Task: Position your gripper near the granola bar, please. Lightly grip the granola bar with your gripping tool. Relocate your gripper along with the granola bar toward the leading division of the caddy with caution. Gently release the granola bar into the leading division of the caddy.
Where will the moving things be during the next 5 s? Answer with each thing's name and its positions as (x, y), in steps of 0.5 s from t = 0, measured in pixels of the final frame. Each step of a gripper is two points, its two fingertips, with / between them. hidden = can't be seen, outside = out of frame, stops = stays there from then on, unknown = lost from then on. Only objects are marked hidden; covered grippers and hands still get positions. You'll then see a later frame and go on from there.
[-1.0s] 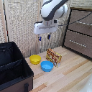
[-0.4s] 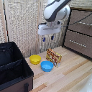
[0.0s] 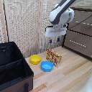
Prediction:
yellow granola bar box: (54, 58) (54, 58) (54, 58) (54, 58) (55, 57) (56, 52) (57, 44) (58, 35) (57, 26) (55, 24) (51, 27)
gripper: (59, 41)/(52, 43) (59, 47)/(52, 48) (58, 53)/(51, 54) (58, 54)/(52, 56) (56, 55)/(53, 55) (57, 50)/(55, 50) (58, 42)/(56, 42) (58, 33)/(56, 33) (59, 25)/(57, 24) (58, 24)/(56, 24) (54, 26)/(51, 26)

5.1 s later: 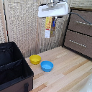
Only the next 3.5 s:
yellow granola bar box: (50, 27) (41, 30) (32, 33) (24, 37) (17, 42) (12, 49) (10, 57) (9, 62)
gripper: (52, 26)/(50, 27) (43, 27)/(41, 27) (34, 30)/(32, 30) (27, 34)/(25, 33) (20, 38)/(18, 38) (16, 45)/(15, 44) (13, 51)/(11, 50) (13, 62)/(12, 61)

